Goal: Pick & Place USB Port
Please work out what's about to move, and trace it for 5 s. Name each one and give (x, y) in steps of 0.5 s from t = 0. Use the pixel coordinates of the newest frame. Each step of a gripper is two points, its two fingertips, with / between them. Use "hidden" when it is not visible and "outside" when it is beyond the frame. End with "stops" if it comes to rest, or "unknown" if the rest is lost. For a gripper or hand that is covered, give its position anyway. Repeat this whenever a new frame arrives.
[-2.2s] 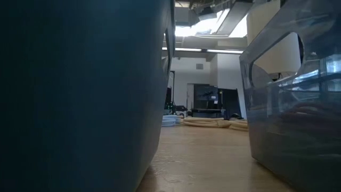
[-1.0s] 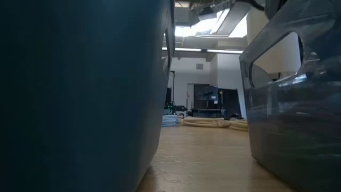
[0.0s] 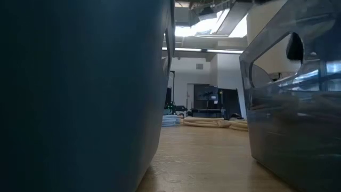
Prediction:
blue plastic bin: (80, 93) (80, 93) (80, 93) (80, 93) (80, 93) (80, 93) (88, 93) stops

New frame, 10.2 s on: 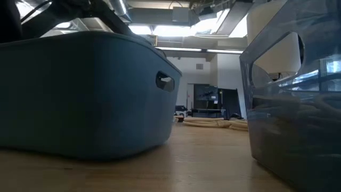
left gripper: (152, 80)/(163, 77) (152, 84)/(163, 81) (152, 88)/(164, 85) (151, 66)/(164, 64) (149, 44)/(164, 43) (148, 22)/(164, 22) (109, 21)/(123, 19) (80, 61)/(96, 60) outside outside outside

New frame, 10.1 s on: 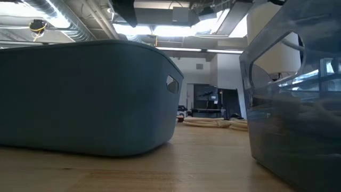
blue plastic bin: (88, 97) (88, 97) (88, 97) (88, 97) (88, 97) (90, 96) (93, 94) (96, 92) stops
coiled grey cable: (314, 43) (318, 80) (324, 131) stops
left gripper: (132, 27)/(136, 26) (132, 28)/(136, 27) (126, 28)/(131, 28) (117, 39)/(123, 38) (107, 71)/(117, 70) (99, 93)/(112, 93) outside outside outside outside outside
right gripper: (325, 56)/(336, 67) (319, 53)/(337, 60) (312, 45)/(338, 48) outside outside outside outside outside outside outside outside

